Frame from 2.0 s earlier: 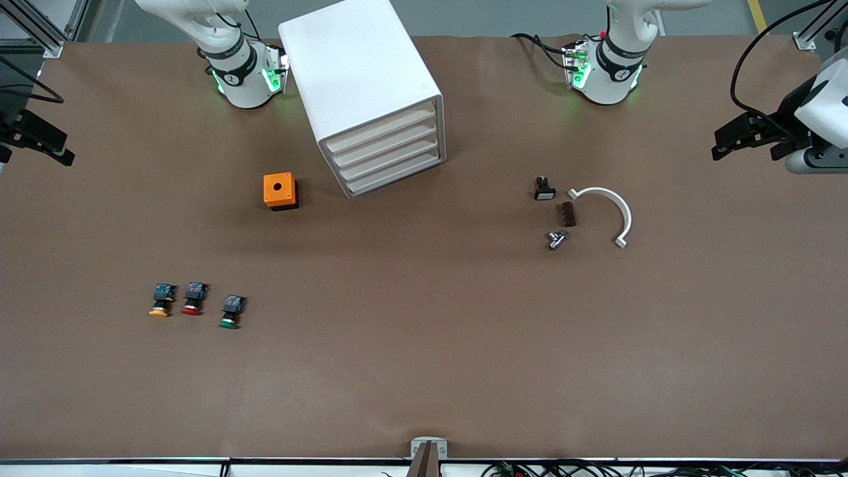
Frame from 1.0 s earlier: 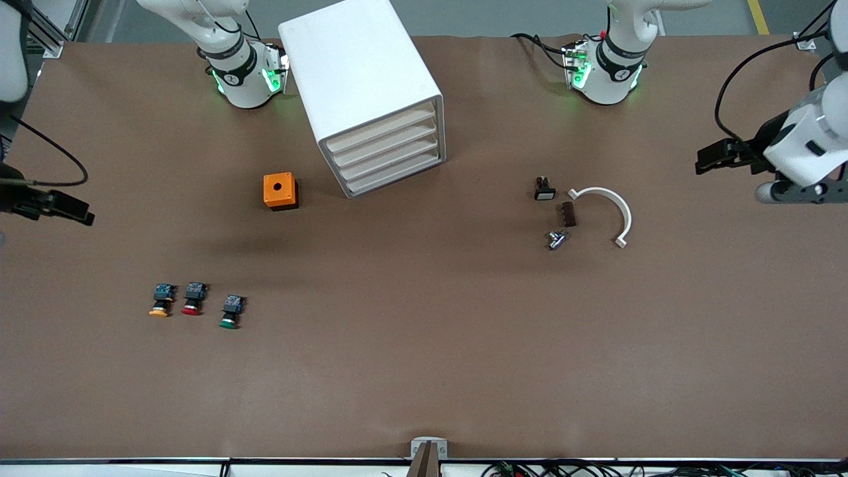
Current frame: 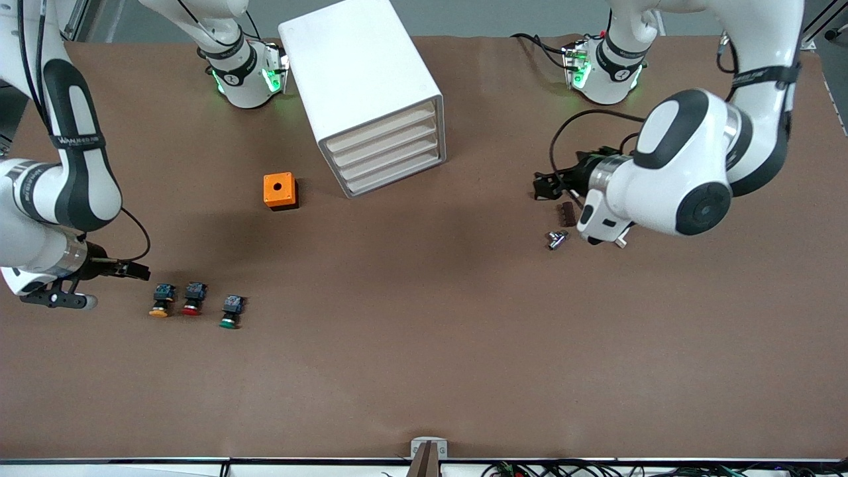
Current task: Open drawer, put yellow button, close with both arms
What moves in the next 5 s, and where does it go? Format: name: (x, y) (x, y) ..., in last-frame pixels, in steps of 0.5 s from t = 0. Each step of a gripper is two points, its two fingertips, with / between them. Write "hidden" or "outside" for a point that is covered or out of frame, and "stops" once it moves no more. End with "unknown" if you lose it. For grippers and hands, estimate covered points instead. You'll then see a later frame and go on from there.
yellow push button: (162, 299) (161, 300) (160, 300) (159, 301) (155, 296) (154, 293) (147, 293) (157, 288) (168, 277) (180, 257) (208, 230)
white drawer: (360, 78) (360, 78) (360, 78) (360, 78) (360, 78) (360, 78) (360, 78) (360, 78) (365, 87) (379, 117) (388, 137)
robot's left gripper: (537, 176)/(574, 156) (483, 191)/(506, 155) (457, 190)/(464, 158) (431, 167)/(434, 143) (418, 152)/(418, 137) (407, 135)/(407, 120) (402, 121)/(401, 109) (398, 112)/(398, 109) (401, 119)/(401, 117) (418, 146)/(418, 144) (433, 170)/(433, 167)
robot's right gripper: (108, 272)/(145, 276) (134, 284)/(167, 287) (145, 291)/(176, 294) (150, 290)/(165, 291) (147, 284)/(161, 286) (148, 280)/(161, 281) (140, 281)/(154, 281) (148, 275)/(163, 274) (162, 265)/(177, 266) (178, 244)/(195, 247) (206, 208)/(222, 218)

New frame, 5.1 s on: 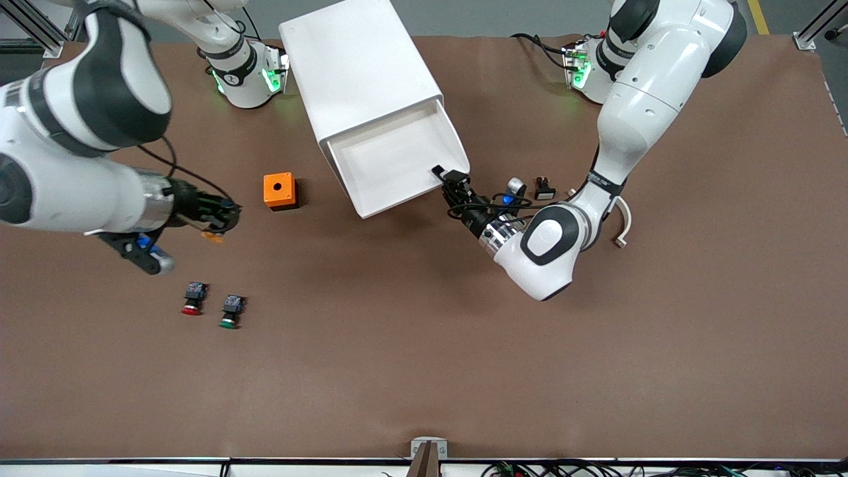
yellow push button: (216, 224) (278, 201) (331, 184) (385, 168) (395, 169) (400, 172) (400, 179) stops
robot's left gripper: (434, 171)/(434, 167) (434, 189)/(442, 166) (439, 206)/(460, 172) (454, 224)/(483, 194) (462, 246)/(492, 219) (467, 250)/(501, 227) (456, 241)/(492, 221) (441, 229)/(478, 211) (437, 223)/(475, 206) (422, 208)/(459, 194) (411, 199)/(448, 186)
robot's right gripper: (224, 200)/(240, 211) (288, 179)/(301, 193) (350, 157)/(362, 172) (395, 151)/(404, 166) (407, 155)/(415, 169) (409, 158)/(416, 172) (410, 165)/(416, 179) (398, 164)/(409, 193) (327, 171)/(353, 205) (211, 190)/(249, 213) (88, 206)/(137, 213)

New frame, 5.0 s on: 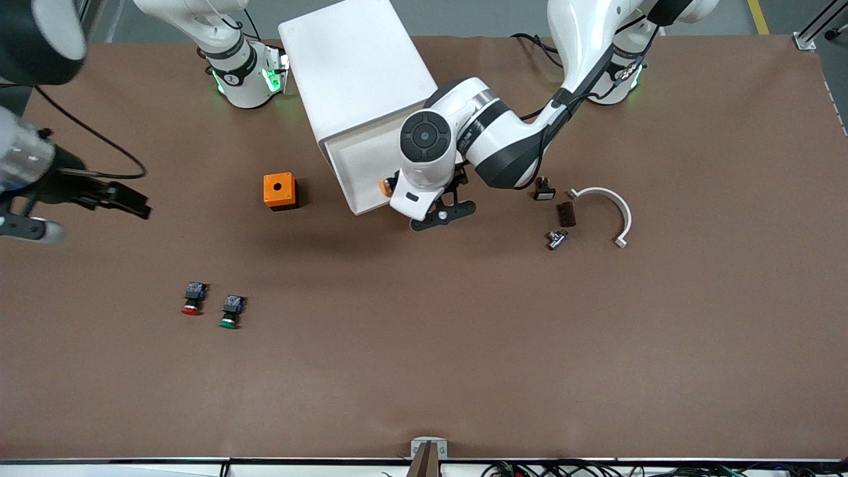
yellow push button: (399, 182) (389, 169) (380, 147) (375, 133) hidden (372, 127) stops
white drawer: (387, 136) (380, 123) (371, 101) (364, 86) (360, 78) stops
robot's left gripper: (411, 199)/(449, 187) (401, 187)/(439, 176) (387, 167)/(424, 157) (378, 151)/(414, 143) (376, 143)/(412, 134) (379, 151)/(415, 141) (424, 204)/(460, 185) (473, 237)/(506, 212) (552, 226)/(593, 209) (642, 193)/(689, 188) (688, 174)/(736, 174)
robot's right gripper: (95, 205)/(144, 213) (14, 207)/(68, 205) outside/(43, 181) (5, 175)/(64, 168) (30, 172)/(86, 169) (18, 169)/(74, 167) (7, 166)/(65, 164) outside/(52, 168) outside/(39, 167) outside/(43, 170) outside/(53, 162)

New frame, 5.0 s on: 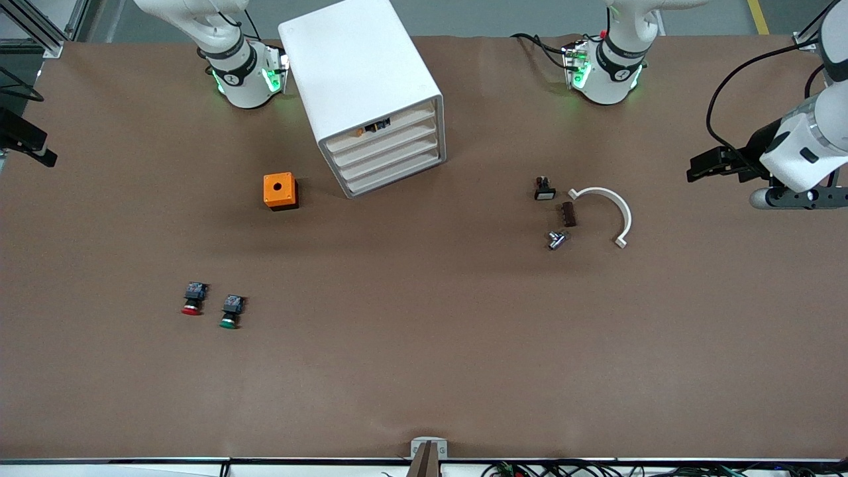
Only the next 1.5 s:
robot's left gripper: (689, 177)/(736, 177) (708, 186)/(759, 186) (720, 174)/(772, 173) (718, 174)/(771, 173)

